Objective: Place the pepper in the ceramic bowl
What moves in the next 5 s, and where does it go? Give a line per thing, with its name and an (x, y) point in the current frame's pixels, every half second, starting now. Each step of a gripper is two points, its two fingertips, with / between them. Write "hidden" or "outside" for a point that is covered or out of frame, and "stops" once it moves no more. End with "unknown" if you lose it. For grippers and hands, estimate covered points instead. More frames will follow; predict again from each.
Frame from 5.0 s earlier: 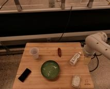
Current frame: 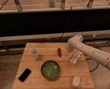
robot's right gripper: (69, 56)/(64, 47) (68, 56)/(62, 47) (67, 56)/(61, 48) (66, 57)/(59, 49) (65, 56)/(57, 49) (64, 57)/(56, 50) (63, 57)/(56, 51) (63, 57)/(55, 51) (63, 58)/(55, 52) (61, 57)/(56, 54) (59, 56)/(58, 55)

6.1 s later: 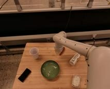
dark red pepper: (62, 51) (62, 51) (62, 51) (62, 51) (62, 51) (62, 51) (61, 52) (61, 52) (60, 53) (59, 54) (58, 56)
robot's right gripper: (59, 56)/(55, 54) (62, 55)/(54, 50) (63, 54)/(55, 50) (65, 54)/(56, 49) (65, 53)/(58, 49) (63, 52)/(60, 51) (62, 52)/(61, 52) (61, 52)/(61, 52) (61, 53)/(60, 53) (60, 54)/(59, 54) (58, 55)/(58, 55)

